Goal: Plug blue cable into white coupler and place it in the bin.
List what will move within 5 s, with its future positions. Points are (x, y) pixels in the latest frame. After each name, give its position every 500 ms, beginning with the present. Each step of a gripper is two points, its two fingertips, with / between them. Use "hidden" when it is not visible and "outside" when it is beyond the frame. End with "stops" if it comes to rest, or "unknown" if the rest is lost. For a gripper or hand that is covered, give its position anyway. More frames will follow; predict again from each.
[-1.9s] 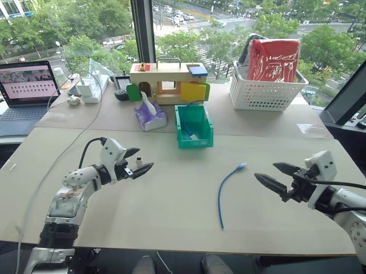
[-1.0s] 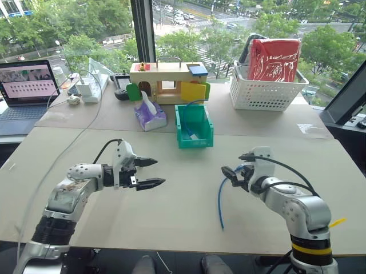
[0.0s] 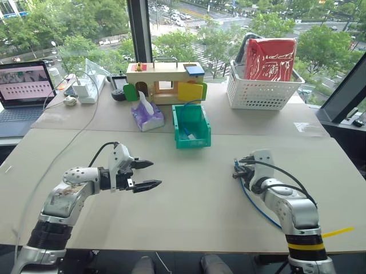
blue cable: (253, 202) (220, 186) (214, 190) (214, 190) (214, 190) (217, 188) (233, 183) (242, 184) (241, 184) (240, 183) (254, 175)
left gripper: (154, 164)/(162, 182) (154, 169)/(162, 187) (162, 176)/(170, 196) (174, 179)/(176, 200) (183, 183)/(181, 202) (185, 190)/(185, 195) (202, 187)/(203, 191) (214, 191)/(216, 196) (214, 193)/(216, 197) (214, 194)/(217, 198) (203, 187)/(210, 201)
right gripper: (234, 167)/(238, 165) (190, 181)/(192, 178) (189, 200)/(186, 181) (198, 184)/(204, 163) (209, 175)/(221, 154) (219, 183)/(233, 167) (225, 213)/(236, 204) (221, 193)/(221, 187) (220, 193)/(220, 188) (219, 193)/(220, 189) (231, 185)/(232, 181)

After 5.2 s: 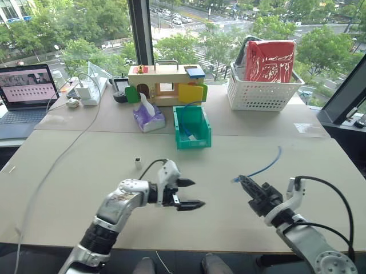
blue cable: (262, 170) (256, 142) (261, 141) (267, 140) (270, 139) (271, 140) (277, 143) (293, 153) (296, 153) (292, 153) (283, 154)
white coupler: (140, 163) (140, 163) (140, 163) (140, 163) (140, 163) (157, 164) (186, 170) (212, 187) stops
left gripper: (196, 183)/(205, 203) (152, 177)/(166, 190) (139, 171)/(157, 179) (127, 165)/(148, 168) (130, 159)/(152, 161) (153, 161)/(167, 163) (189, 168)/(193, 173) (217, 184)/(219, 194) (216, 184)/(219, 201) (215, 186)/(217, 197) (215, 188)/(216, 195)
right gripper: (239, 179)/(240, 175) (233, 161)/(234, 158) (238, 159)/(239, 156) (243, 156)/(244, 153) (245, 155)/(247, 152) (245, 155)/(247, 152) (249, 158)/(251, 155) (261, 165)/(263, 161) (263, 165)/(266, 162) (259, 165)/(262, 161) (252, 166)/(254, 163)

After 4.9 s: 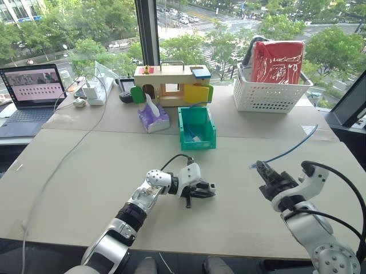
blue cable: (288, 152) (260, 164) (251, 169) (249, 171) (248, 174) (244, 168) (243, 166) (241, 163) (237, 164) (237, 167) (233, 165)
white coupler: (212, 188) (217, 192) (219, 193) (220, 193) (220, 192) (219, 192) (219, 191) (218, 193) (217, 195) stops
left gripper: (214, 187)/(216, 194) (218, 190)/(220, 198) (220, 192)/(222, 199) (221, 192)/(222, 199) (221, 192)/(223, 199) (220, 191)/(222, 198) (220, 191)/(221, 198) (219, 193)/(221, 200) (218, 194)/(221, 201) (220, 197)/(222, 204) (219, 197)/(222, 204)
right gripper: (256, 164)/(259, 161) (235, 174)/(237, 171) (226, 181)/(228, 177) (226, 183)/(228, 180) (226, 186)/(228, 182) (224, 184)/(226, 181) (223, 184)/(225, 180) (222, 185)/(224, 182) (220, 188)/(222, 184) (221, 191)/(224, 187) (220, 191)/(222, 188)

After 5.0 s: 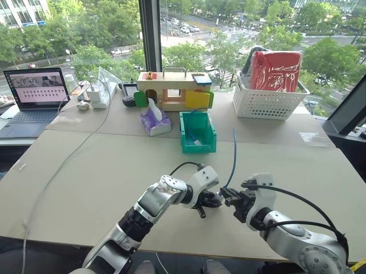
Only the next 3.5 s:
blue cable: (233, 165) (231, 165) (226, 140) (219, 109) (213, 78) (204, 93) (200, 103) (198, 107)
white coupler: (218, 197) (217, 197) (211, 174) (205, 145) (199, 116) (192, 126) (187, 133) (185, 135)
left gripper: (219, 197)/(222, 204) (217, 197)/(220, 204) (205, 188)/(211, 197) (189, 178)/(199, 189) (173, 167)/(188, 180) (159, 157)/(175, 169) (143, 148)/(160, 160) (140, 144)/(156, 156)
right gripper: (220, 191)/(222, 188) (218, 191)/(221, 187) (213, 166)/(216, 163) (208, 137)/(210, 133) (202, 107)/(204, 104) (213, 131)/(221, 123) (231, 155)/(247, 143) (237, 163)/(256, 151)

